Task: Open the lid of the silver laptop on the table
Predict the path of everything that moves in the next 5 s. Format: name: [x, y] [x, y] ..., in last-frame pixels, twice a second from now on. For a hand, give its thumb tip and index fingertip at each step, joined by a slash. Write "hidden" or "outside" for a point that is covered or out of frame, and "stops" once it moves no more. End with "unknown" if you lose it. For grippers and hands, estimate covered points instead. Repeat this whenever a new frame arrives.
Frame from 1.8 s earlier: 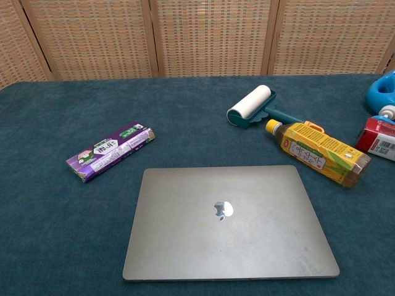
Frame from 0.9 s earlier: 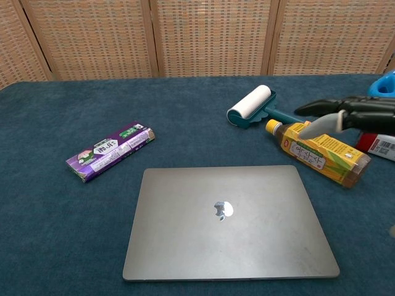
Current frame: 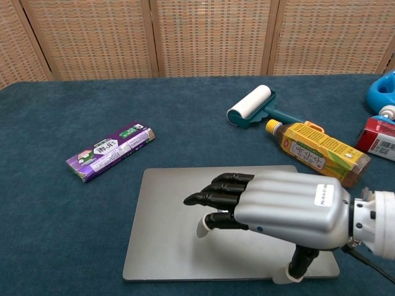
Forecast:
silver laptop: [226, 221] [226, 221] [226, 221] [223, 217] [217, 203] [216, 188] [226, 181] [227, 168] [228, 159] stops
left robot hand: outside outside outside outside outside outside outside outside [16, 132]/[68, 111] [51, 155]/[113, 153] [89, 167]/[145, 175]
right robot hand: [273, 279]/[200, 236] [253, 288]/[185, 249] [239, 292]/[175, 254] [226, 280]/[173, 248] [213, 241]/[169, 213] [222, 186]/[178, 155] [248, 150]/[236, 142] [249, 128]/[240, 121] [249, 114]/[242, 107] [248, 111]/[242, 103] [247, 110]/[241, 103]

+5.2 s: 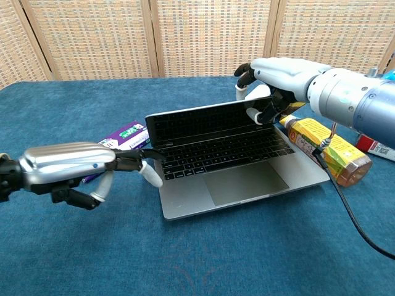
silver laptop: [226, 157] [226, 157] [225, 158] [220, 147] [221, 145] [223, 141] [223, 129] [225, 123] [225, 123] [222, 126] [222, 127]
yellow-labelled tea bottle: [328, 150] [328, 150] [328, 150] [328, 150] [328, 149] [331, 149] [335, 147] stops
left robot hand: [110, 171]/[160, 185] [146, 178]/[188, 194] [152, 191]/[190, 207] [157, 192]/[195, 208] [163, 192]/[199, 208] [168, 190]/[203, 206] [172, 187]/[207, 203] [175, 185]/[210, 201] [174, 187]/[209, 203] [155, 184]/[193, 196] [106, 201]/[159, 122]
right robot hand: [247, 110]/[240, 102] [245, 111]/[239, 103] [244, 109]/[237, 102] [233, 92]/[227, 80] [225, 96]/[215, 68] [216, 89]/[207, 54] [210, 70]/[204, 44] [215, 55]/[214, 30] [235, 48]/[236, 23] [255, 41]/[254, 4] [303, 28]/[307, 0]

